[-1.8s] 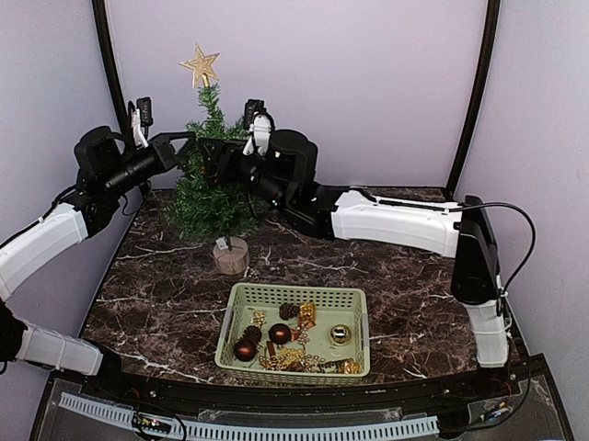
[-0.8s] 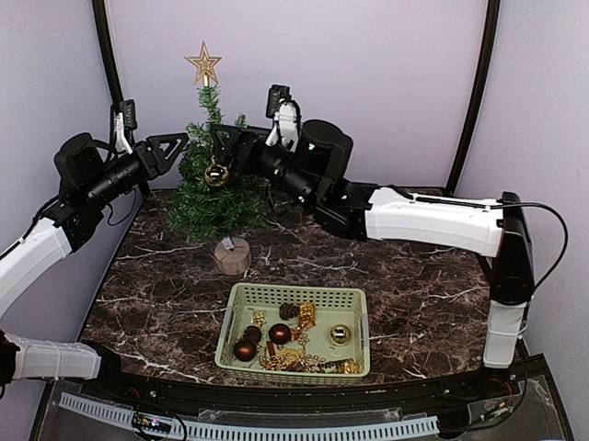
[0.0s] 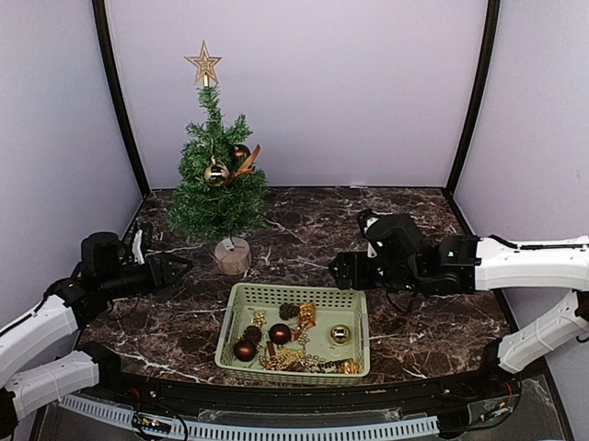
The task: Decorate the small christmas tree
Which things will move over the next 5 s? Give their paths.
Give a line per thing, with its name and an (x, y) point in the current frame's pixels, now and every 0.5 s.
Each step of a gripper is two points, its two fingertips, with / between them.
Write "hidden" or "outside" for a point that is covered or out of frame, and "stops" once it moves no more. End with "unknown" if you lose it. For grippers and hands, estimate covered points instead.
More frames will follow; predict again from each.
small christmas tree: (218, 188) (218, 188) (218, 188) (219, 188) (223, 188) (235, 188) (248, 188) (256, 188) stops
gold star topper: (203, 64) (203, 64) (203, 64) (205, 64) (208, 63) (211, 64) (214, 65) hidden (389, 198) hidden hidden
shiny gold ball ornament: (216, 175) (216, 175) (216, 175) (218, 174) (227, 172) (251, 166) (275, 162) (282, 170) stops
copper ribbon bow: (247, 163) (247, 163) (247, 163) (248, 162) (254, 160) (268, 151) (281, 144) (294, 151) stops
left gripper: (192, 263)/(192, 266) (195, 252)/(195, 256) (201, 244)/(200, 248) (211, 243)/(209, 250) (222, 245)/(219, 253) (235, 249)/(231, 257) (243, 253)/(240, 260) (239, 249)/(236, 257) (228, 247)/(226, 255) (207, 235)/(206, 240) (190, 226)/(190, 230)
right gripper: (329, 266)/(330, 271) (296, 243)/(297, 248) (267, 231)/(268, 236) (251, 238)/(253, 242) (248, 240)/(250, 246) (258, 236)/(261, 245) (273, 232)/(276, 240) (290, 227)/(293, 234) (298, 224)/(300, 231) (343, 205)/(345, 211) (377, 192)/(379, 197)

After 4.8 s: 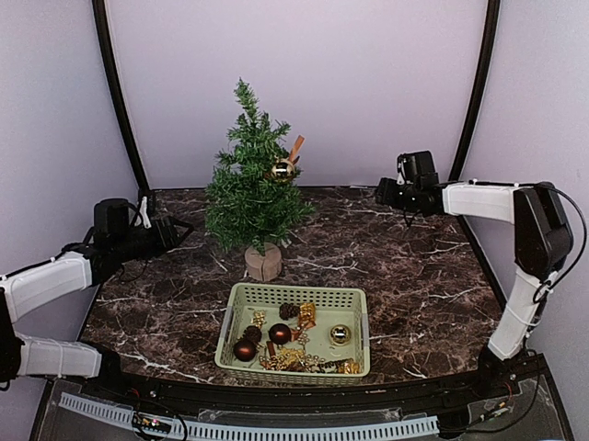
gold star topper: hidden (389, 198) (393, 199) hidden hidden (399, 222) (399, 222) (399, 222) (405, 224) (397, 270) (386, 320)
left gripper: (193, 226)/(192, 230) (184, 226)/(184, 230) (181, 228)/(181, 231) (179, 228)/(179, 231) (176, 228)/(176, 232) (173, 232)/(173, 236) (173, 234)/(173, 237) (173, 235)/(172, 239) (171, 236)/(171, 240) (172, 251)/(171, 255) (190, 276)/(189, 279)
right gripper: (375, 191)/(376, 197) (383, 192)/(385, 199) (381, 192)/(385, 198) (383, 206)/(387, 211) (390, 232)/(393, 237) (391, 242)/(395, 246) (392, 233)/(397, 236) (393, 224)/(399, 226) (398, 219)/(406, 220) (387, 260)/(394, 262) (381, 301)/(386, 304)

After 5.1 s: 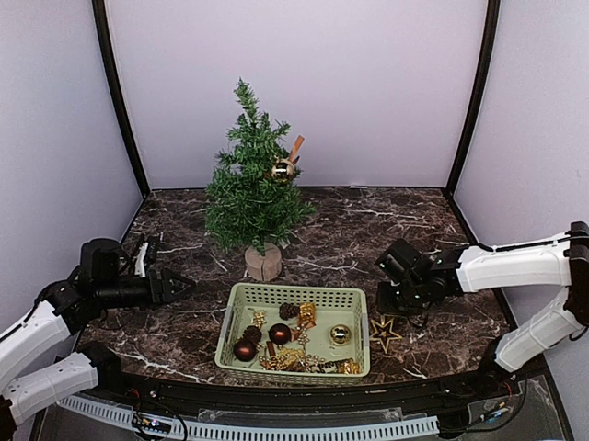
brown ball ornament: (280, 333) (280, 333) (280, 333) (280, 333) (284, 330) (293, 321) (294, 320) (289, 322) stops
gold bead sprig: (296, 356) (296, 356) (296, 357) (296, 358) (300, 354) (309, 345) (311, 342) stops
left gripper: (196, 283)/(195, 286) (219, 304)/(218, 307) (226, 311)/(225, 315) (230, 315)/(229, 320) (232, 318)/(231, 322) (232, 319)/(231, 322) (231, 318)/(230, 322) (231, 318)/(230, 322) (233, 319)/(232, 323) (237, 321)/(236, 325) (239, 321)/(238, 325)
right gripper: (380, 311)/(386, 314) (355, 270)/(357, 274) (326, 299)/(331, 304) (307, 337)/(314, 342) (301, 354)/(309, 358) (313, 344)/(320, 348) (318, 332)/(324, 336) (319, 330)/(325, 335) (317, 333)/(324, 337) (318, 343)/(327, 347) (316, 356)/(326, 360)

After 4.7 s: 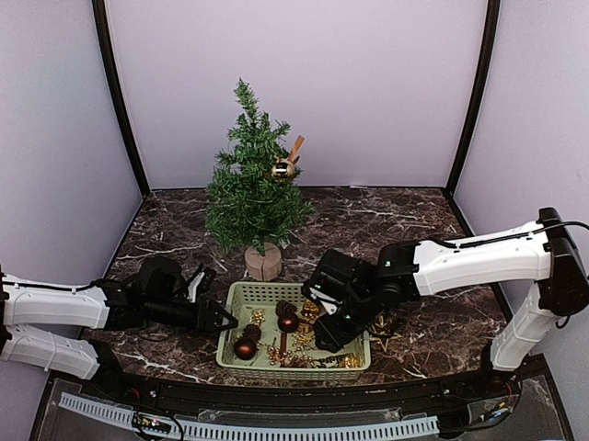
gold Merry Christmas lettering ornament: (329, 360) (329, 362) (328, 363) (321, 355) (314, 347) stops
gold bead sprig: (309, 340) (308, 341) (307, 344) (300, 344) (293, 341) (290, 339) (288, 340) (287, 339) (284, 339) (280, 342) (280, 342)
left gripper: (238, 322)/(237, 325) (239, 320)/(238, 325) (241, 318)/(241, 322) (244, 319)/(243, 323) (242, 319)/(241, 323) (241, 319)/(240, 322) (240, 318)/(239, 322) (237, 305)/(236, 309) (243, 296)/(242, 300) (254, 294)/(253, 298) (247, 297)/(246, 301)
right gripper: (318, 347)/(329, 351) (315, 362)/(325, 365) (322, 367)/(332, 370) (320, 360)/(331, 365) (316, 348)/(326, 353) (315, 345)/(326, 351) (317, 353)/(330, 358) (318, 347)/(331, 353) (322, 335)/(334, 343) (327, 323)/(339, 333) (312, 334)/(326, 342)

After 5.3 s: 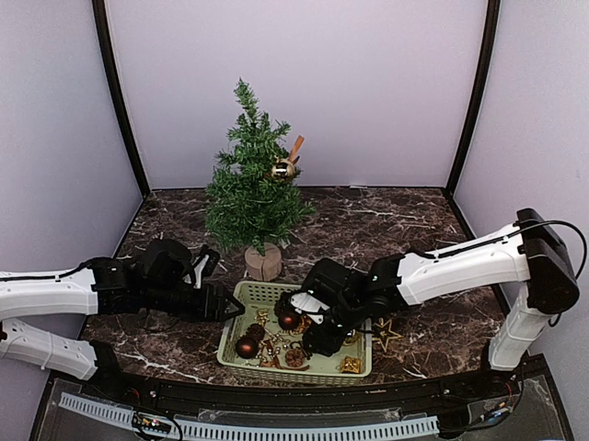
gold Merry Christmas lettering ornament: (311, 345) hidden (304, 345) (305, 342) (306, 342) (304, 344) (301, 346) (298, 347) (294, 347) (295, 350) (299, 355)
pine cone with copper ribbon: (294, 357) (286, 359) (285, 358) (284, 358) (284, 358) (284, 359) (284, 359) (284, 358) (283, 356) (299, 350) (321, 350)
left gripper: (246, 308)/(245, 312) (250, 316)/(249, 320) (246, 312)/(245, 316) (252, 298)/(251, 302) (275, 308)/(274, 313) (295, 336)/(293, 341) (302, 347)/(300, 351) (299, 348)/(296, 353) (292, 346)/(288, 351) (295, 339)/(292, 344) (299, 342)/(297, 347)
right gripper: (308, 349)/(324, 356) (300, 359)/(320, 365) (311, 354)/(325, 360) (321, 336)/(331, 342) (316, 332)/(326, 339) (308, 347)/(315, 352) (303, 344)/(308, 349) (299, 341)/(304, 346) (298, 338)/(302, 343) (302, 337)/(306, 342) (306, 339)/(310, 344)

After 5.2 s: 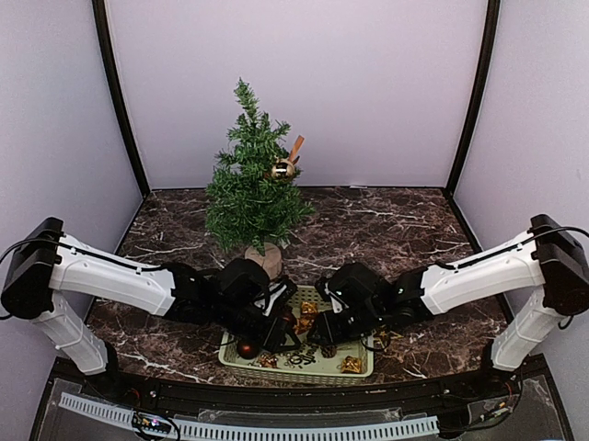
pine cone with copper ribbon: (329, 350) (328, 355) (328, 360) (329, 361) stops
left gripper: (301, 344)/(298, 348) (304, 352)/(301, 356) (306, 359)/(303, 363) (302, 354)/(298, 358) (297, 346)/(294, 351) (298, 347)/(294, 352) (299, 350)/(296, 356) (301, 354)/(297, 359) (298, 348)/(294, 353) (289, 332)/(286, 337) (284, 323)/(282, 328)
right gripper: (307, 340)/(312, 345) (305, 344)/(310, 349) (302, 347)/(307, 353) (299, 343)/(304, 349) (297, 337)/(301, 342) (296, 337)/(300, 342) (295, 340)/(300, 345) (295, 342)/(299, 348) (298, 341)/(302, 347) (304, 337)/(308, 342) (307, 334)/(311, 339)

